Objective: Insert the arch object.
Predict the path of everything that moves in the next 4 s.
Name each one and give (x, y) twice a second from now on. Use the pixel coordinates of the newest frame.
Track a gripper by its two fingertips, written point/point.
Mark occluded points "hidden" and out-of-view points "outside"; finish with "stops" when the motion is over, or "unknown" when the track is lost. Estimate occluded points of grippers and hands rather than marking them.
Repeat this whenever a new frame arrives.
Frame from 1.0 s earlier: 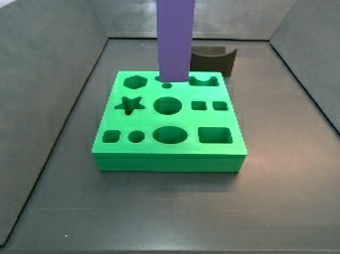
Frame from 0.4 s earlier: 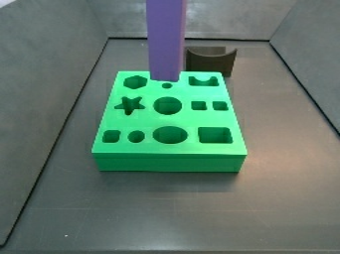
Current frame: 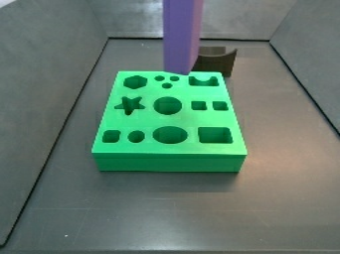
purple arch peg: (182, 27) (199, 20) (214, 28) (223, 35) (218, 42) (208, 40) (211, 45) (211, 59) (208, 65)
gripper: outside outside outside outside (242, 19)/(232, 11) (229, 21)/(224, 13) (235, 24)/(230, 17) (232, 44)/(229, 37) (227, 52)/(224, 44)

